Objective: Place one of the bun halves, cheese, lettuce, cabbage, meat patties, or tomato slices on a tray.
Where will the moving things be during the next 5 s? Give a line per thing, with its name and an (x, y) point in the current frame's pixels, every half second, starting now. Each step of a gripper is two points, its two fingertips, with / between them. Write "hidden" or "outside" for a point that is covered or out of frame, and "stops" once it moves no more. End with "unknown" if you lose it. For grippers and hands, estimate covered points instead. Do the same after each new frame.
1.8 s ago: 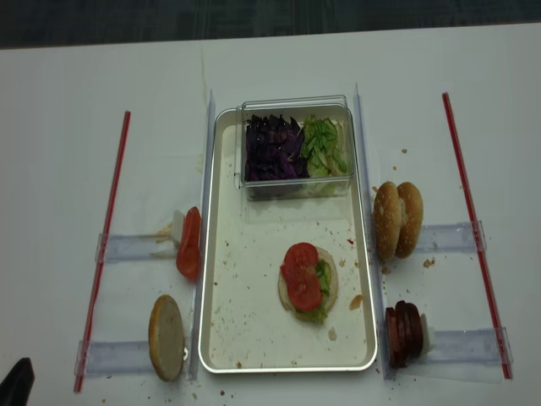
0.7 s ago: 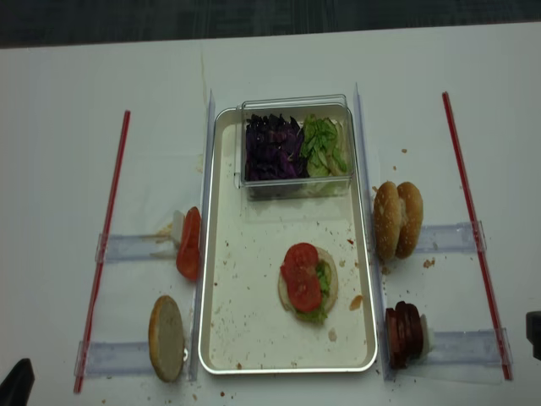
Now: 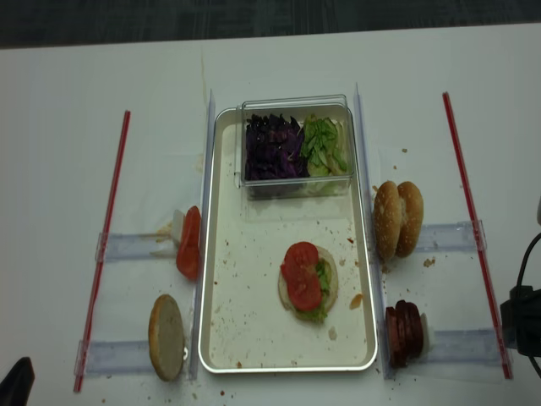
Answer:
right gripper: outside (509, 320)/(538, 320) (480, 316)/(517, 316) (409, 321)/(446, 321) (387, 328)/(423, 328) (384, 330)/(418, 330) (385, 333)/(417, 332) (387, 335)/(416, 333) (388, 336)/(415, 334) (389, 337)/(414, 334) (394, 336)/(412, 333)

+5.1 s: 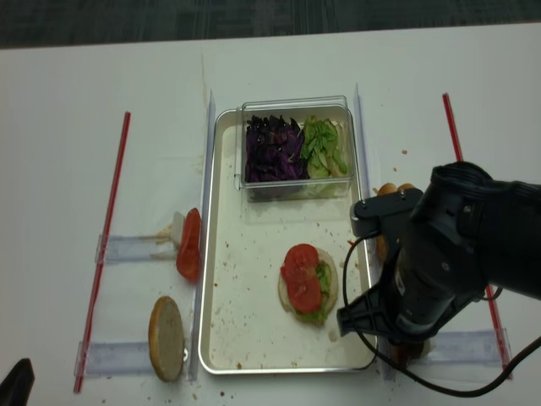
round reddish meat patty slice: (407, 332) (407, 332) (407, 332) (405, 329) (405, 318) (420, 291) (409, 261) (339, 248) (306, 237) (300, 264) (304, 273)
right gripper: (395, 336)/(412, 333) (399, 334)/(410, 332) (400, 334)/(410, 332) (399, 325)/(409, 324) (399, 311)/(409, 309) (414, 284)/(424, 283) (405, 255)/(414, 257) (338, 241)/(346, 247) (308, 231)/(315, 240) (301, 254)/(307, 263) (288, 266)/(314, 272)

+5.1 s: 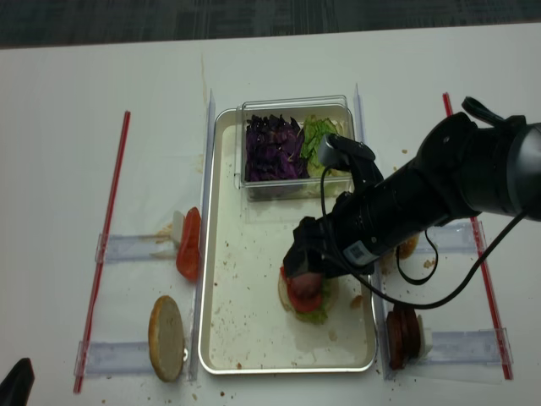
right gripper: (285, 269)/(317, 273) (281, 272)/(329, 276) (284, 251)/(330, 259) (287, 229)/(330, 243) (324, 242)/(364, 262) (371, 261)/(405, 289) (419, 249)/(457, 260) (465, 239)/(506, 236) (499, 246)/(537, 243) (511, 298)/(539, 296) outside

